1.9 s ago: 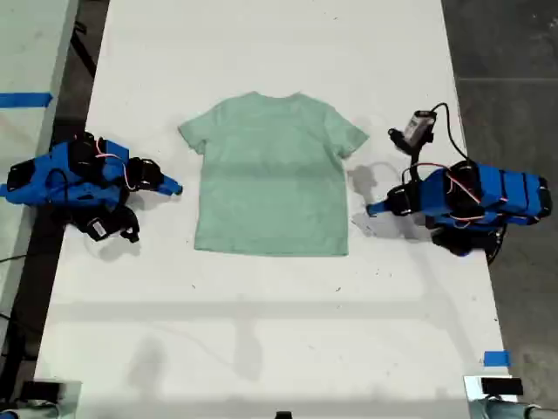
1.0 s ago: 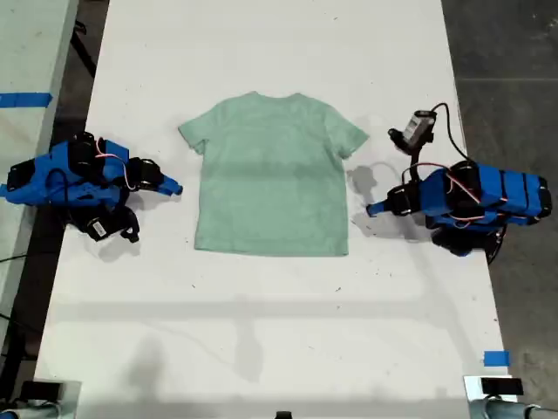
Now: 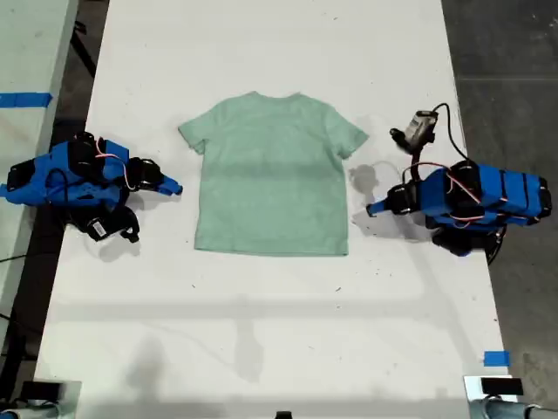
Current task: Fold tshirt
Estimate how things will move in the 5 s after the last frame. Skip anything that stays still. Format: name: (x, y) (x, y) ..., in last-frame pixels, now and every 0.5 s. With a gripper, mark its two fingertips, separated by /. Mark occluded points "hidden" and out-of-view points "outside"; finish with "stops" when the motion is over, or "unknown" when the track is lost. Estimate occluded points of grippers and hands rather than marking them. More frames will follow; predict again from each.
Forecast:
left gripper: (180, 190)/(179, 192) (178, 185)/(175, 188) (179, 182)/(176, 186) (177, 165)/(174, 167) (175, 133)/(170, 135) (177, 124)/(170, 129) (178, 116)/(171, 122) (179, 109)/(171, 117) (179, 110)/(172, 118) (177, 115)/(170, 120) (177, 115)/(169, 121)
right gripper: (368, 209)/(371, 214) (367, 207)/(369, 211) (370, 200)/(372, 204) (374, 171)/(376, 175) (372, 127)/(375, 131) (362, 128)/(376, 132) (352, 128)/(376, 134) (345, 129)/(375, 135) (353, 133)/(366, 136) (362, 135)/(368, 136) (333, 131)/(338, 131)

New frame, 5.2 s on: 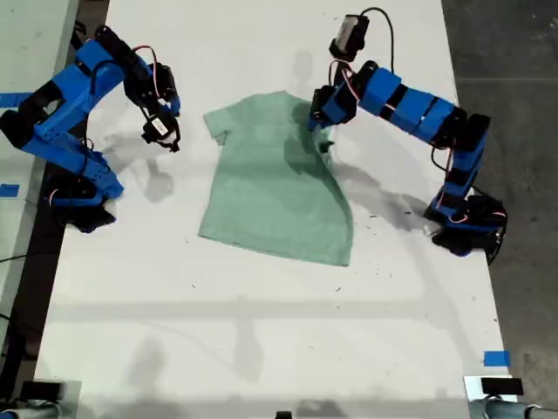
green t-shirt: (278, 177) (276, 177) (276, 177) (276, 177) (276, 177) (274, 176) (265, 171) (263, 170) (269, 171) stops
left gripper: (178, 113)/(170, 120) (179, 114)/(171, 121) (199, 106)/(180, 113) (218, 101)/(190, 108) (231, 112)/(200, 116) (226, 122)/(203, 126) (212, 115)/(203, 119) (225, 108)/(221, 112) (265, 120)/(252, 122) (268, 130)/(241, 130) (230, 141)/(206, 138)
right gripper: (310, 127)/(316, 128) (269, 126)/(300, 137) (297, 128)/(329, 138) (319, 131)/(351, 139) (321, 135)/(352, 144) (327, 139)/(358, 149) (330, 140)/(361, 150) (332, 140)/(362, 150) (333, 144)/(363, 153) (333, 150)/(363, 158) (339, 162)/(360, 168)

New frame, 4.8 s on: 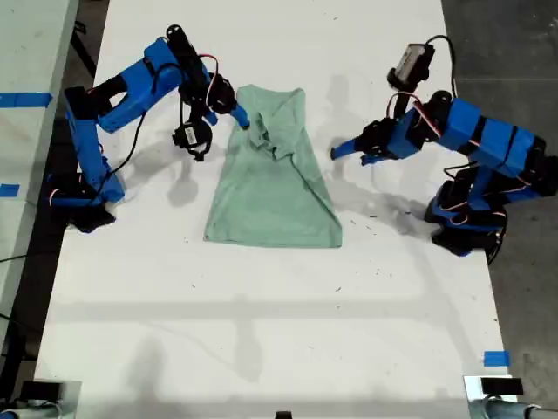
green t-shirt: (272, 172) (272, 172) (274, 173) (279, 175) (284, 176) (283, 177) (276, 174) (272, 173) stops
left gripper: (246, 126)/(214, 122) (207, 164)/(193, 162) (210, 179)/(185, 175) (209, 180)/(185, 175) (208, 181)/(184, 176) (210, 181)/(186, 176) (210, 181)/(187, 176) (210, 181)/(187, 176) (220, 181)/(197, 177) (240, 200)/(216, 197) (235, 213)/(228, 212)
right gripper: (331, 155)/(362, 161) (351, 173)/(358, 178) (334, 187)/(356, 187) (339, 199)/(354, 199) (345, 212)/(352, 212) (329, 209)/(334, 209) (300, 214)/(306, 215) (272, 220)/(300, 219) (281, 208)/(317, 208) (293, 204)/(330, 206) (297, 209)/(334, 210)

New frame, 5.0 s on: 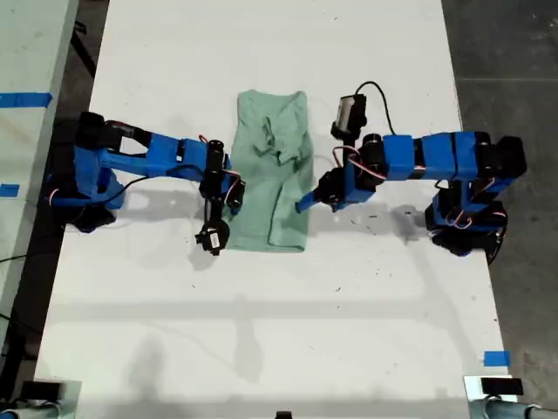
green t-shirt: (269, 173) (262, 176) (266, 175) (265, 174) (264, 173) (264, 173) (264, 173) (264, 173) (264, 173) (265, 175) (265, 200)
left gripper: (235, 213)/(228, 212) (224, 203)/(220, 203) (254, 206)/(249, 206) (269, 209)/(247, 207) (248, 188)/(216, 182) (219, 195)/(186, 190) (215, 199)/(181, 193) (238, 212)/(206, 206) (247, 223)/(224, 219) (244, 226)/(233, 223) (237, 244)/(233, 244)
right gripper: (297, 209)/(334, 210) (296, 210)/(331, 212) (296, 211)/(330, 213) (296, 211)/(330, 213) (297, 213)/(332, 214) (299, 215)/(336, 216) (295, 216)/(330, 216) (272, 227)/(306, 225) (257, 240)/(287, 235) (271, 241)/(284, 239) (283, 261)/(288, 262)

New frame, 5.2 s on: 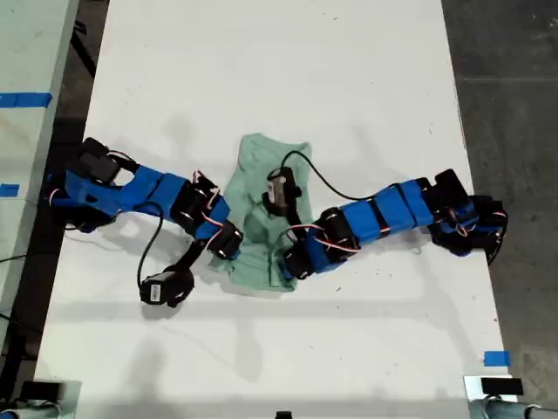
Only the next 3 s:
green t-shirt: (265, 216) (266, 186) (266, 164) (266, 154) stops
left gripper: (235, 257)/(230, 257) (244, 184)/(240, 185) (251, 135)/(238, 134) (255, 119)/(229, 113) (216, 150)/(198, 147) (167, 193)/(161, 195) (173, 202)/(169, 204)
right gripper: (286, 275)/(290, 277) (291, 204)/(295, 205) (294, 159)/(308, 158) (294, 151)/(324, 148) (328, 174)/(348, 173) (371, 204)/(374, 208) (368, 205)/(370, 209)

